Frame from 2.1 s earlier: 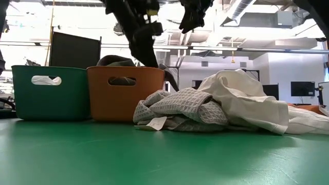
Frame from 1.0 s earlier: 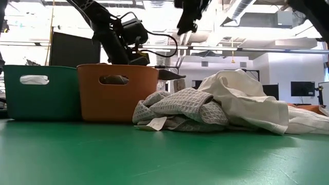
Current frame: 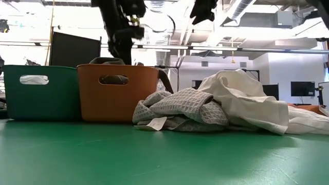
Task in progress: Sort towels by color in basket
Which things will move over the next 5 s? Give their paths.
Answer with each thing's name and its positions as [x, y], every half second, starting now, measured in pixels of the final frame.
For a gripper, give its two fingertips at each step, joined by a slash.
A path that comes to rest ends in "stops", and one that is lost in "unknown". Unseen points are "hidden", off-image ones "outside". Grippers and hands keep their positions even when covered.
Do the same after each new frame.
dark grey towel: [124, 77] [124, 77] [124, 77] [125, 77] [125, 76] [126, 74] [126, 67] [126, 71] [125, 72] [126, 69] [126, 65]
robot's left gripper: [126, 69]/[130, 68] [122, 28]/[128, 22] [118, 18]/[123, 9] [117, 18]/[123, 9] [114, 21]/[120, 13] [114, 21]/[120, 13] [117, 19]/[123, 10] [117, 19]/[123, 10] [121, 17]/[127, 7] [139, 30]/[145, 22] [142, 25]/[148, 15]
robot's right gripper: [190, 18]/[192, 26] [180, 42]/[182, 49] [171, 63]/[173, 70] [165, 68]/[166, 77] [163, 77]/[163, 82] [155, 49]/[155, 50] [136, 19]/[136, 19] [145, 60]/[145, 61] [145, 62]/[148, 70] [138, 31]/[140, 47] [130, 20]/[131, 32]

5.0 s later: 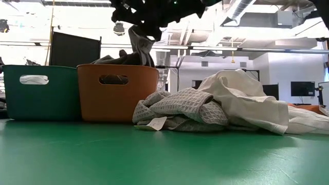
dark grey towel: [126, 65] [126, 64] [126, 66] [126, 66] [124, 69] [123, 72] [121, 76] [120, 81] [122, 81] stops
robot's left gripper: [142, 25]/[148, 15] [131, 30]/[136, 22] [124, 56]/[129, 49] [136, 50]/[140, 39] [134, 52]/[141, 41] [137, 55]/[140, 52] [128, 73]/[129, 73] [142, 96]/[142, 96] [141, 105]/[145, 103] [141, 78]/[149, 73] [135, 53]/[143, 43]
robot's right gripper: [130, 20]/[131, 32] [132, 21]/[135, 33] [134, 26]/[137, 37] [136, 28]/[139, 40] [135, 26]/[138, 37] [134, 26]/[138, 37] [155, 30]/[158, 42] [169, 28]/[171, 39] [179, 34]/[179, 44] [203, 55]/[204, 64] [214, 97]/[219, 101]

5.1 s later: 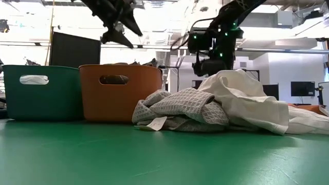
light grey towel: hidden hidden hidden [177, 33] [182, 18] [172, 23] [136, 12] [81, 26] [54, 50] [59, 76] [58, 85]
robot's left gripper: [134, 47]/[142, 36] [126, 28]/[132, 16] [126, 24]/[132, 11] [139, 24]/[145, 10] [168, 26]/[175, 12] [167, 3]/outside outside [88, 5]/[89, 4] [70, 45]/[70, 45] [72, 92]/[73, 92] [77, 111]/[80, 112]
robot's right gripper: [214, 104]/[220, 106] [214, 116]/[214, 116] [195, 75]/[195, 76] [180, 11]/[181, 12] outside outside outside/[178, 5] [178, 3]/[181, 12] [177, 1]/[180, 11] [177, 1]/[180, 11] [180, 4]/[182, 13]

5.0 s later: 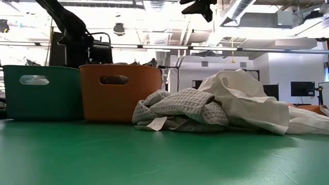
grey waffle towel: [175, 106] [175, 106] [175, 106] [175, 106] [175, 106] [179, 105] [185, 95] [179, 57] [174, 26] [159, 27] [95, 48]
grey waffle towel with tag: [203, 118] [203, 118] [203, 118] [203, 118] [203, 118] [208, 118] [217, 119] stops
white towel: [257, 104] [257, 104] [257, 104] [257, 104] [257, 104] [261, 105] [268, 105] [266, 105] stops
orange towel: [293, 114] [293, 114] [293, 114] [293, 114] [293, 114] [296, 114] [301, 115] stops
robot's left gripper: [77, 111]/[80, 112] [87, 92]/[99, 91] [96, 65]/[108, 62] [107, 25]/[114, 14] [101, 10]/outside [100, 6]/outside [98, 8]/outside [134, 7]/outside [170, 19]/[179, 8] [167, 11]/[168, 11] [97, 39]/[98, 39]
robot's right gripper: [180, 4]/[182, 13] [191, 21]/[192, 29] [203, 38]/[202, 49] [178, 60]/[184, 71] [170, 88]/[180, 92] [161, 116]/[169, 117] [176, 82]/[176, 82] [169, 8]/[169, 8] outside outside outside

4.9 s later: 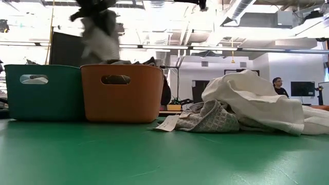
grey waffle towel: [101, 42] [71, 71] [70, 73] [70, 76] [69, 78] [68, 81] [67, 84] stops
grey waffle towel with tag: [216, 118] [216, 118] [216, 118] [216, 118] [216, 118] [216, 118] [216, 118] [217, 118] [218, 118] [209, 117] [209, 117]
white towel: [264, 105] [264, 105] [264, 105] [264, 105] [264, 105] [264, 105] [265, 106] [268, 110] [271, 113] [254, 101] [181, 31]
orange towel: [301, 115] [301, 115] [301, 115] [301, 115] [301, 115] [301, 115] [302, 115] [302, 115] [303, 115] [295, 109] [289, 114]
robot's left gripper: [109, 35]/[109, 35] [85, 80]/[86, 81] [74, 100]/[77, 100] [80, 81]/[91, 80] [106, 70]/[113, 67] [83, 91]/[91, 94] [79, 93]/[87, 96] [83, 63]/[93, 61] [95, 35]/[102, 25] [94, 29]/[99, 16] [111, 5]/outside
robot's right gripper: outside outside outside/[179, 5] outside/[181, 9] outside/[180, 7] outside/[181, 5] [190, 8]/[193, 20] [207, 29]/[208, 41] [232, 100]/[229, 104] [228, 93]/[228, 93] outside

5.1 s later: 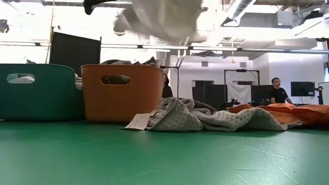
white towel: [163, 14] [164, 8] [166, 3] [129, 20] [92, 38] [73, 53] [60, 68] [54, 79] [53, 77] [53, 75] [54, 72]
robot's left gripper: outside outside outside outside [113, 25]/[113, 24] [69, 48]/[70, 48] [81, 76]/[82, 76] [71, 102]/[72, 102] [75, 104]/[79, 105] [73, 91]/[82, 92] [80, 64]/[89, 62]
robot's right gripper: outside outside outside outside outside outside outside outside [179, 4]/[182, 20] [183, 9]/[186, 24] [183, 4]/[187, 21]

